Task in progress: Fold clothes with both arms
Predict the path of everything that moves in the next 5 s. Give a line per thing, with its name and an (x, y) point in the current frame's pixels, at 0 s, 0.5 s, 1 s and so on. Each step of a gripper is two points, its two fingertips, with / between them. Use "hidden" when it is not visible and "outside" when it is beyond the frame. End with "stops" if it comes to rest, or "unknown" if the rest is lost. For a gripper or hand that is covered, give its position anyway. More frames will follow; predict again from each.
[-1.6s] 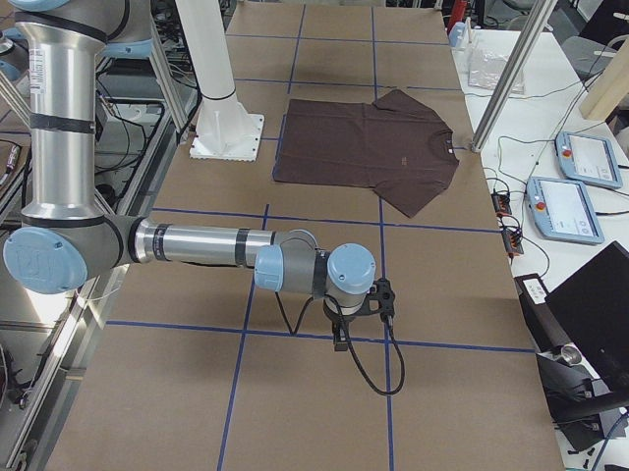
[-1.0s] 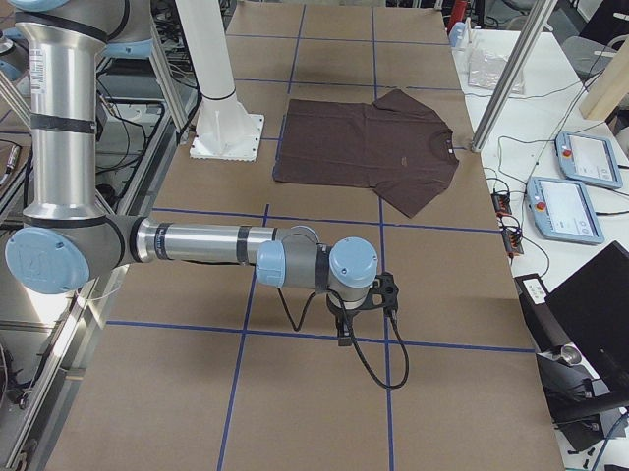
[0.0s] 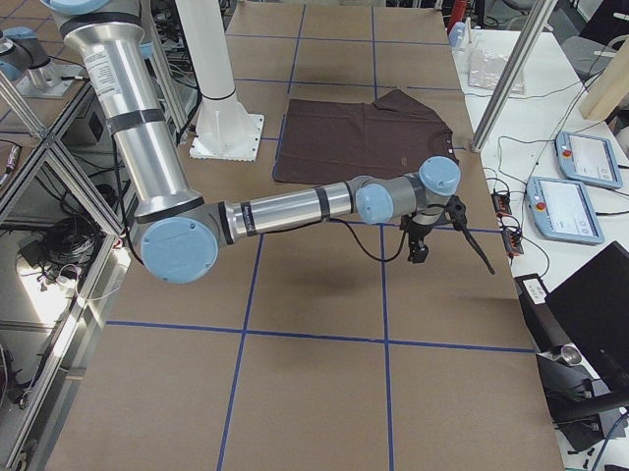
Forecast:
robot's left gripper: outside outside outside outside outside outside outside outside outside outside (404, 7)/(403, 15)
robot's right gripper: (402, 231)/(410, 259) (411, 200)/(415, 222) (406, 195)/(408, 215) (408, 198)/(410, 218) (408, 204)/(410, 220) (409, 206)/(410, 212) (415, 190)/(415, 190) (414, 159)/(414, 159) (409, 149)/(409, 150) (406, 144)/(410, 154) (401, 146)/(404, 165)

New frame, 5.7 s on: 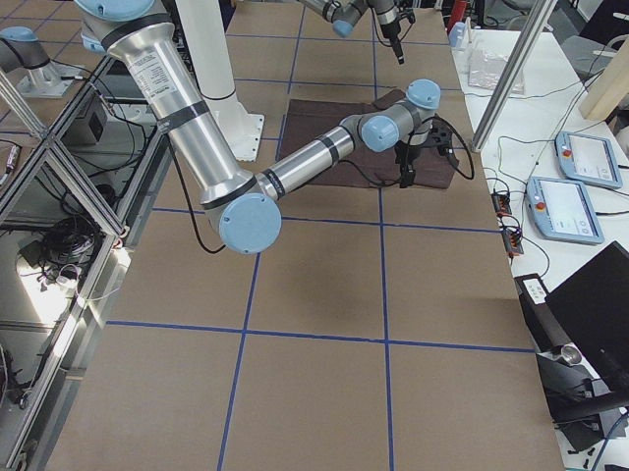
robot's left gripper: (398, 55)/(401, 63) (396, 77)/(400, 86) (394, 84)/(398, 94) (395, 85)/(398, 94) (396, 87)/(398, 94) (397, 89)/(398, 93) (399, 91)/(399, 92) (406, 91)/(406, 91) (404, 101)/(404, 102) (401, 118)/(401, 118) (398, 120)/(400, 123)

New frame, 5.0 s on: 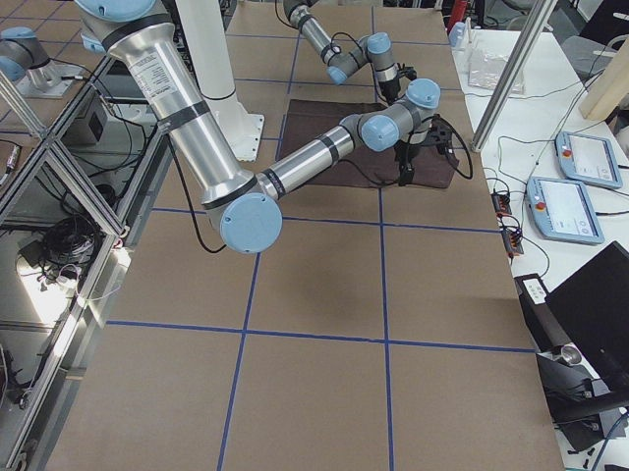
robot's left gripper: (398, 121)/(400, 123) (388, 111)/(392, 118) (367, 82)/(367, 91) (358, 69)/(357, 78) (357, 69)/(356, 78) (357, 69)/(356, 78) (357, 69)/(356, 78) (357, 69)/(356, 78) (358, 70)/(357, 79) (353, 71)/(353, 80) (321, 83)/(325, 92)
robot's right gripper: (397, 162)/(401, 184) (392, 156)/(393, 180) (352, 157)/(348, 179) (308, 165)/(302, 185) (288, 163)/(281, 180) (283, 166)/(276, 183) (281, 169)/(275, 185) (279, 175)/(276, 182) (277, 177)/(277, 178) (279, 171)/(279, 172) (282, 162)/(282, 162)

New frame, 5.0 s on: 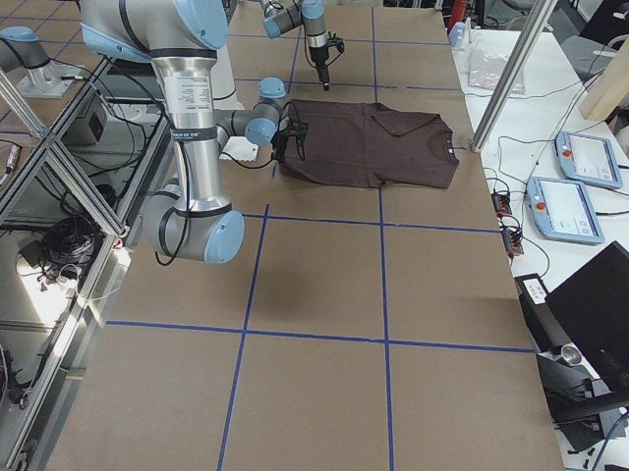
dark brown T-shirt: (365, 144) (365, 144) (365, 144) (365, 144) (364, 144) (364, 143) (353, 142) (339, 141) (335, 141) (347, 144) (357, 144)
robot's left gripper: (323, 82)/(327, 91) (297, 93)/(303, 102) (290, 96)/(296, 105) (290, 97)/(295, 105) (292, 101)/(293, 103) (291, 99)/(291, 99) (283, 91)/(283, 92) (265, 77)/(265, 77) (263, 73)/(263, 73) (298, 69)/(298, 70) (337, 71)/(338, 72)
robot's right gripper: (282, 162)/(282, 163) (284, 158)/(283, 158) (285, 157)/(284, 158) (286, 157)/(285, 158) (286, 157)/(286, 158) (287, 156)/(286, 156) (276, 149)/(276, 149) (251, 144)/(251, 144) (257, 144)/(257, 145) (302, 140)/(302, 141) (342, 150)/(342, 151)

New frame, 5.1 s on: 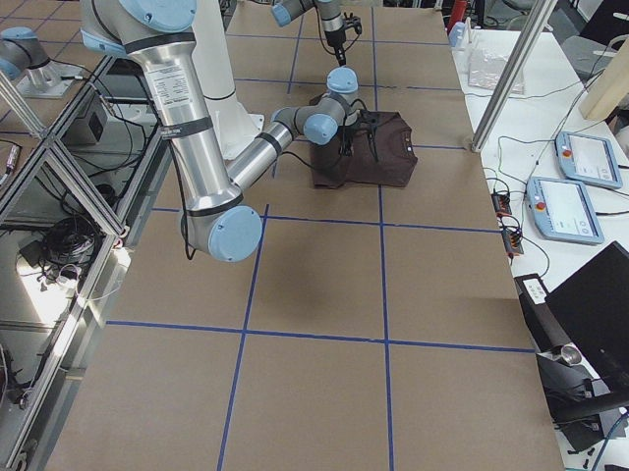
robot's left gripper: (343, 72)/(344, 72) (366, 77)/(366, 77) (375, 82)/(376, 82) (386, 88)/(386, 88) (389, 89)/(389, 89) (392, 89)/(392, 90) (394, 80)/(399, 88) stops
robot's right gripper: (347, 154)/(347, 154) (371, 163)/(371, 163) (386, 165)/(386, 166) (399, 169)/(399, 170) (402, 168)/(402, 168) (403, 165)/(403, 166) (400, 150)/(395, 167) (370, 158)/(362, 178) (344, 169)/(337, 187) (335, 174)/(331, 186) (331, 180)/(330, 181)

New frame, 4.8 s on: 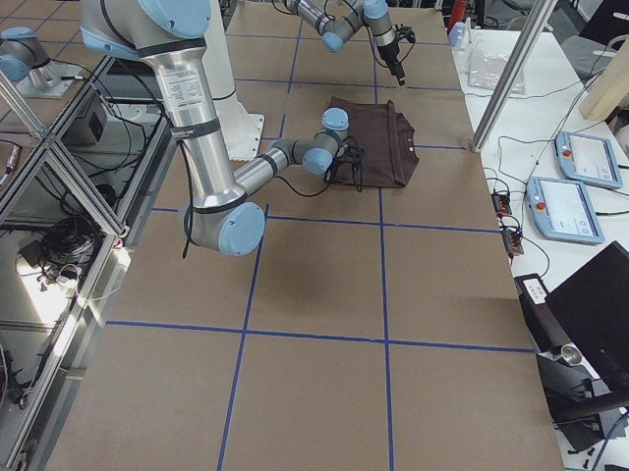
dark brown T-shirt: (370, 144) (357, 152) (336, 159) (313, 166) (311, 167) (311, 167) (311, 167) (313, 165) (323, 158) (336, 152) (351, 148)
robot's left gripper: (394, 76)/(402, 85) (395, 75)/(402, 84) (394, 76)/(402, 84) (378, 82)/(385, 90) (329, 101)/(337, 109) (310, 106)/(319, 116) (307, 113)/(315, 121) (315, 117)/(316, 119) (332, 111)/(332, 111) (377, 106)/(377, 107) (409, 113)/(409, 114)
robot's right gripper: (332, 179)/(331, 182) (317, 182)/(316, 182) (264, 177)/(264, 178) (254, 160)/(250, 173) (288, 138)/(281, 160) (301, 129)/(293, 151) (304, 128)/(297, 151) (305, 126)/(298, 149) (306, 126)/(298, 149) (307, 127)/(300, 149) (310, 124)/(303, 146)

